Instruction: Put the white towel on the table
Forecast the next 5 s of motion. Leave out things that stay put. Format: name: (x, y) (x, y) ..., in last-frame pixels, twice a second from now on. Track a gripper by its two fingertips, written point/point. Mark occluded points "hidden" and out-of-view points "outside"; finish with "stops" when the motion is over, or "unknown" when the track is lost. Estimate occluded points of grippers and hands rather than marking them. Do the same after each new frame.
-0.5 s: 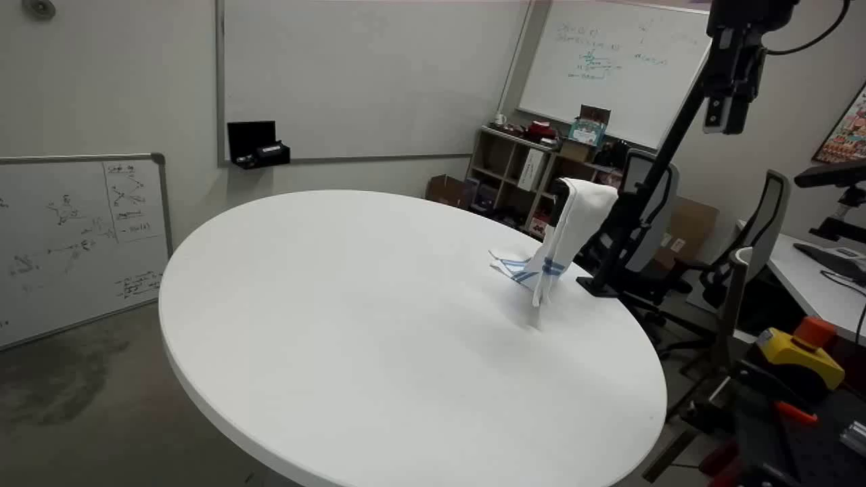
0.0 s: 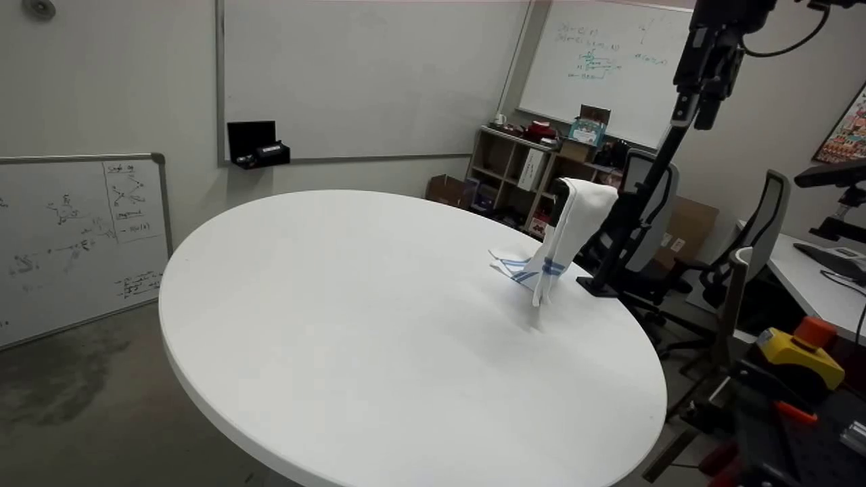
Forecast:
white towel with blue stripes: (562, 239) (562, 239) (562, 239) (562, 239) (562, 239) (563, 240) (564, 240) (562, 236) (531, 200) (548, 187) (574, 168)
gripper: (700, 129)/(677, 128) (653, 142)/(627, 140) (619, 157)/(591, 158) (607, 172)/(577, 174) (600, 176)/(570, 179) (589, 182)/(573, 183) (580, 184)/(580, 184) (577, 172)/(576, 172) (581, 107)/(580, 106) (598, 43)/(597, 42) outside

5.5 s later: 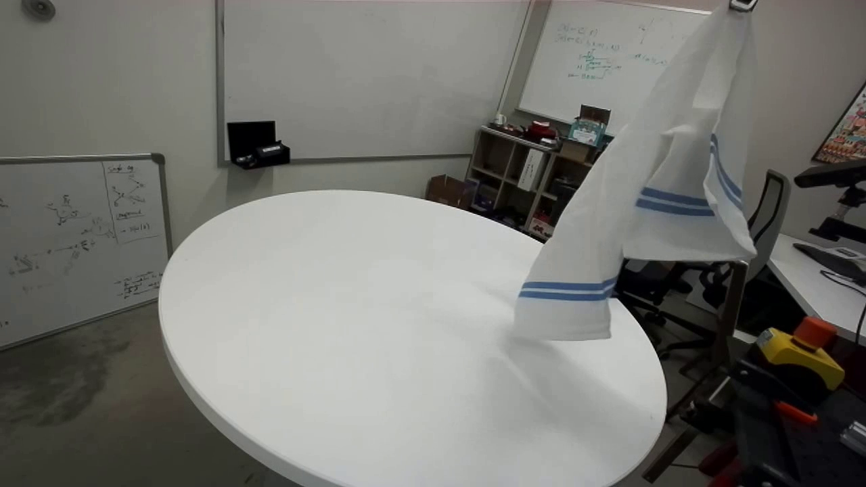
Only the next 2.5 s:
white towel with blue stripes: (652, 191) (670, 232) (678, 298) (635, 315) (608, 323) (571, 337)
gripper: (736, 15)/(737, 15) (755, 86)/(756, 86) (739, 156)/(740, 156) (663, 183)/(663, 184) (608, 195)/(608, 196) (602, 209)/(595, 216)

